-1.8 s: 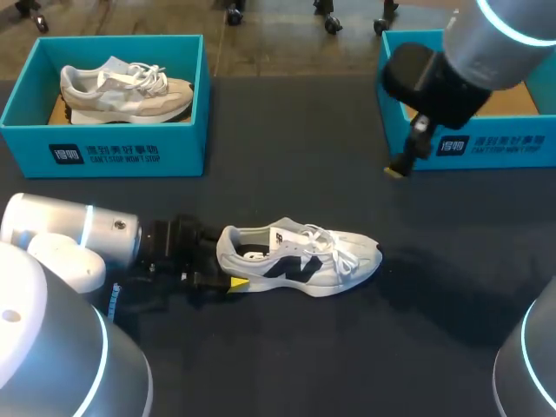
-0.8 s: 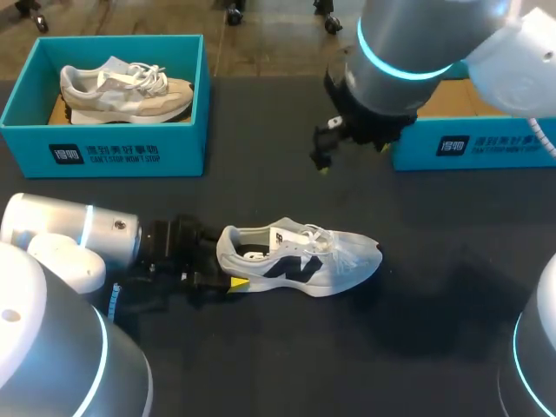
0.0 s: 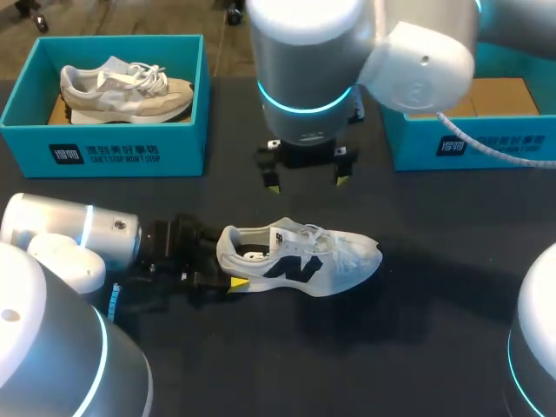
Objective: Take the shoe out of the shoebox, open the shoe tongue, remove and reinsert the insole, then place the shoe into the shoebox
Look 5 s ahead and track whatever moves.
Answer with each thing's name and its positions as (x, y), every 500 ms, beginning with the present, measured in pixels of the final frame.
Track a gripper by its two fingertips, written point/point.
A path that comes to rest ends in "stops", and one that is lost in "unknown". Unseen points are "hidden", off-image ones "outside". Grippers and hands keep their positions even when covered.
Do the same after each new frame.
robot's right gripper: (281, 188)/(333, 181) (274, 192)/(326, 184) (255, 213)/(305, 206) (245, 236)/(294, 228) (254, 248)/(300, 239) (271, 240)/(294, 234) (290, 238)/(290, 238) (281, 236)/(298, 232) (263, 246)/(307, 237) (272, 248)/(311, 238) (289, 240)/(297, 238)

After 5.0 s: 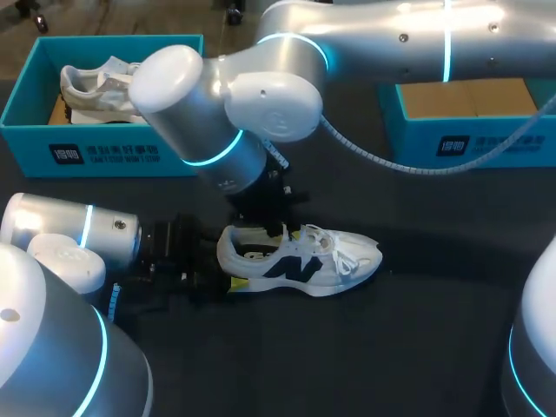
robot's right gripper: (289, 240)/(297, 238) (305, 233)/(307, 233) (336, 232)/(337, 232) (362, 235)/(363, 235) (368, 245)/(390, 243) (355, 238)/(402, 235) (333, 212)/(380, 200) (288, 189)/(328, 161) (259, 187)/(284, 146) (252, 200)/(262, 177) (263, 191)/(263, 191)

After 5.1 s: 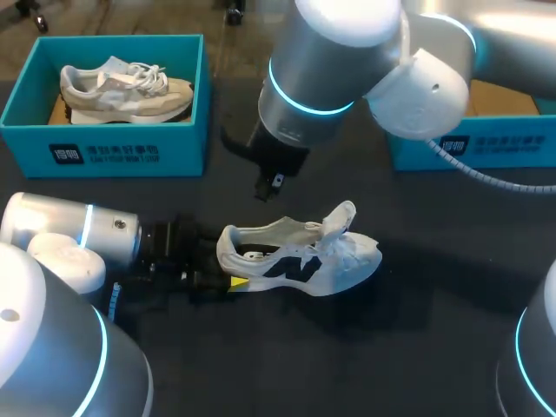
robot's right gripper: (263, 191)/(263, 191) (276, 200)/(276, 200) (276, 217)/(276, 217) (275, 227)/(275, 227) (271, 228)/(271, 228) (270, 243)/(270, 243) (278, 254)/(278, 254) (281, 249)/(281, 249) (283, 253)/(281, 241) (278, 264)/(276, 254) (280, 269)/(280, 268)

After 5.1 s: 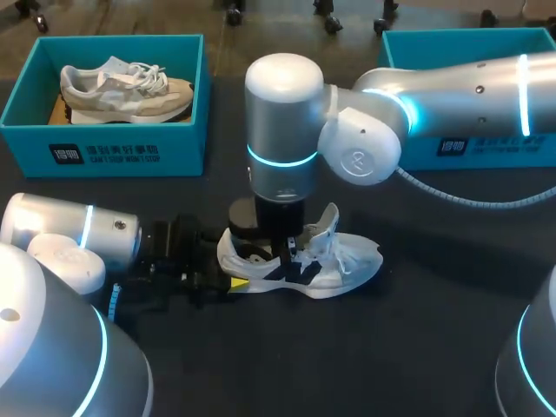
black insole: (298, 262) (299, 257) (299, 253) (299, 252) (299, 252) (299, 254) (298, 256) (298, 258) (298, 257) (299, 255) (295, 243)
robot's right gripper: (281, 270)/(281, 269) (288, 251)/(288, 251) (296, 233)/(296, 233) (288, 236)/(285, 227) (284, 247)/(281, 236) (285, 243)/(280, 227) (279, 254)/(274, 238) (273, 259)/(271, 254) (277, 258)/(277, 258) (286, 248)/(285, 247) (288, 232)/(287, 231)

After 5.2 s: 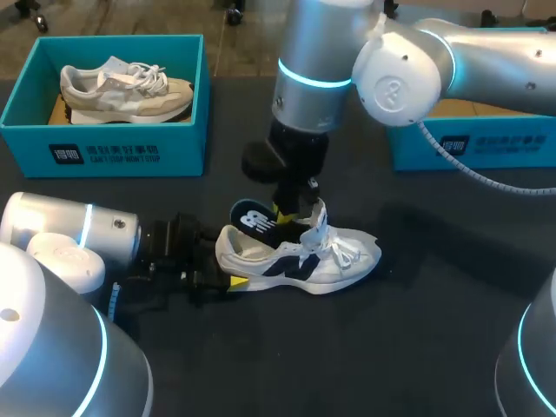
black insole: (293, 238) (278, 234) (269, 231) stops
robot's right gripper: (282, 223)/(282, 222) (266, 212)/(266, 211) (252, 214)/(250, 212) (270, 222)/(251, 199) (277, 228)/(253, 199) (275, 234)/(264, 211) (272, 231)/(264, 212) (263, 237)/(257, 220) (258, 239)/(257, 229) (261, 233)/(260, 227) (254, 229)/(252, 223)

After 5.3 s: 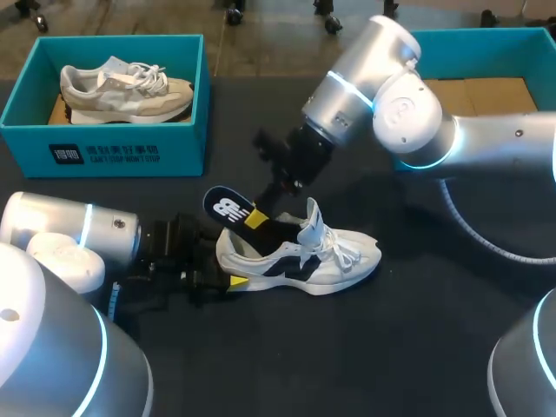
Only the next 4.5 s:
black insole: (267, 229) (254, 213) (243, 175) (248, 146) (251, 147) (250, 122) (249, 96) (250, 80) (251, 78) (279, 90)
robot's right gripper: (249, 226)/(249, 225) (237, 202)/(236, 201) (221, 158)/(221, 157) (231, 136)/(231, 135) (232, 136)/(232, 135) (234, 108)/(234, 107) (238, 76)/(238, 75) (238, 57)/(238, 57) (239, 56)/(239, 56) (265, 66)/(265, 66)

